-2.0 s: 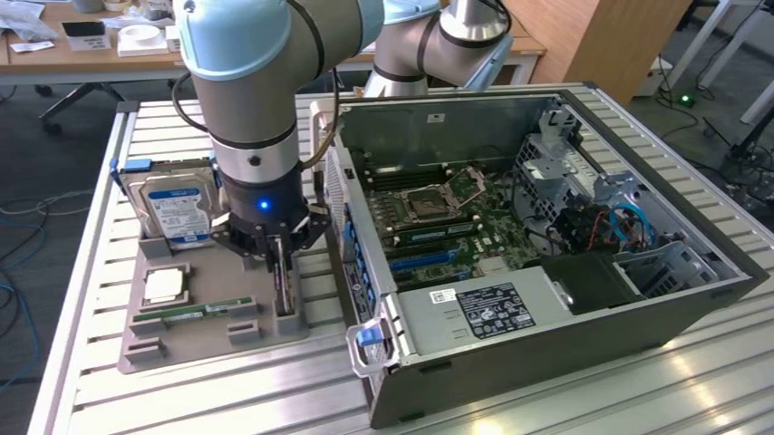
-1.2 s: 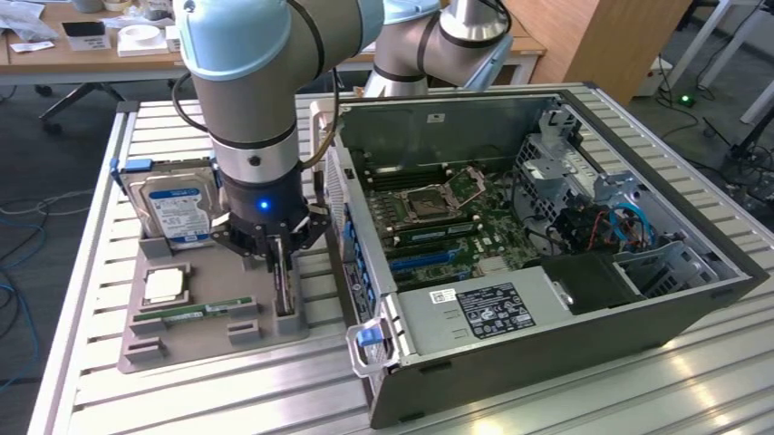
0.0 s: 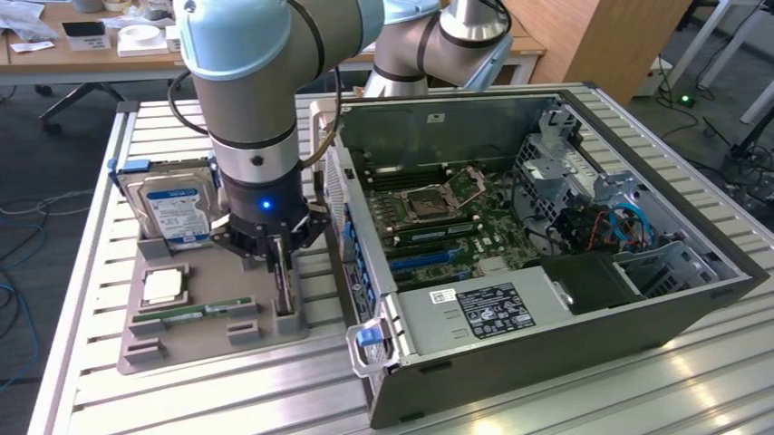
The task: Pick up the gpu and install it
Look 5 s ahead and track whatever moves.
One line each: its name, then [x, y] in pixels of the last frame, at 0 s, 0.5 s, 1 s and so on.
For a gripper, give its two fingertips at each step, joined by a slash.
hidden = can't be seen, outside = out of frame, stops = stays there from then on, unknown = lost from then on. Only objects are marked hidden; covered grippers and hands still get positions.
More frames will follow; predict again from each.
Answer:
graphics card: [282, 273] [282, 273] [281, 271] [280, 265] [279, 259] [278, 253] [277, 241] [275, 228] [272, 213] [270, 197] [267, 182]
gripper: [286, 266]/[273, 268] [286, 266]/[273, 268] [286, 265]/[273, 268] [286, 262]/[272, 264] [285, 256]/[271, 258] [284, 246]/[269, 248] [282, 234]/[267, 236] [281, 221]/[265, 223] [279, 207]/[263, 209] [277, 192]/[261, 194] [275, 178]/[258, 180]

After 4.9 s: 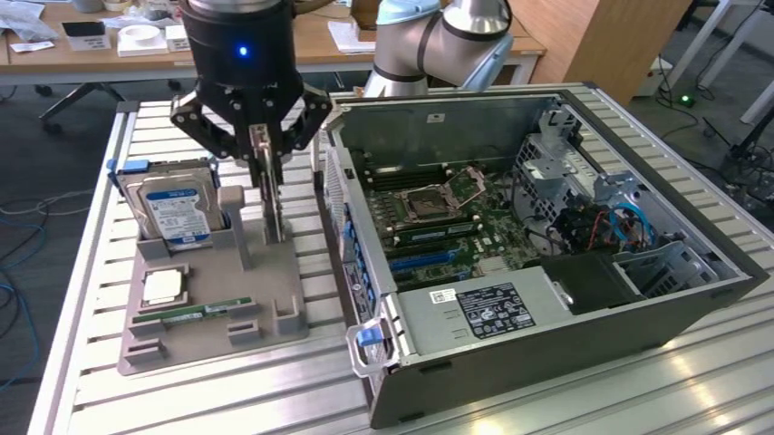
graphics card: [267, 185] [266, 169] [264, 160] [264, 156] [271, 155] [279, 154] [286, 153] [305, 150] [322, 148] [340, 146] [359, 144]
gripper: [276, 180]/[259, 182] [274, 166]/[256, 168] [273, 156]/[255, 158] [272, 153]/[254, 155] [272, 153]/[254, 155] [277, 152]/[259, 154] [290, 151]/[272, 153] [307, 149]/[290, 150] [325, 146]/[308, 148] [344, 144]/[327, 146] [361, 142]/[345, 144]

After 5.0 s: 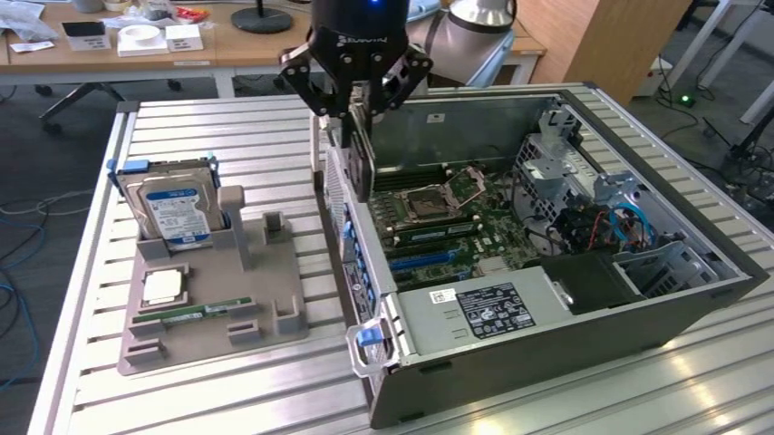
graphics card: [359, 144] [380, 142] [400, 141] [421, 139] [441, 137] [458, 135] [470, 134] [482, 132] [492, 130] [503, 129] [514, 127]
gripper: [361, 142]/[345, 144] [379, 140]/[363, 141] [398, 138]/[383, 139] [416, 136]/[400, 137] [433, 134]/[419, 136] [455, 132]/[441, 134] [467, 131]/[453, 133] [478, 130]/[465, 132] [491, 129]/[478, 130] [504, 128]/[491, 129] [516, 127]/[503, 128]

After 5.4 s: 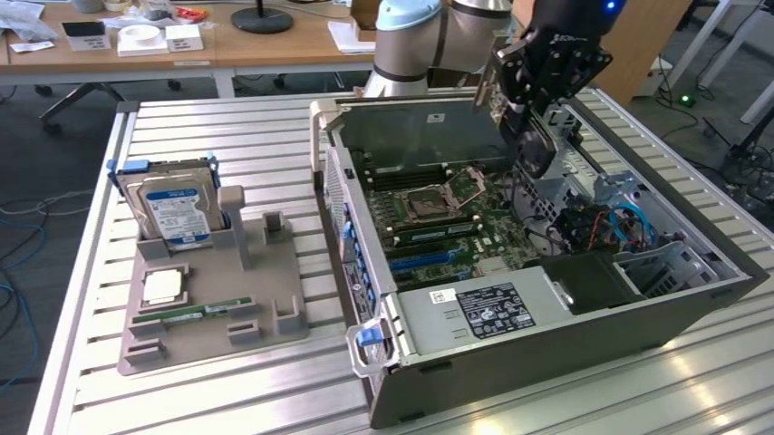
graphics card: [522, 126] [529, 125] [536, 123] [543, 122] stops
gripper: [525, 126]/[513, 127] [537, 125]/[525, 126] [546, 124]/[534, 125] [552, 124]/[540, 125] stops

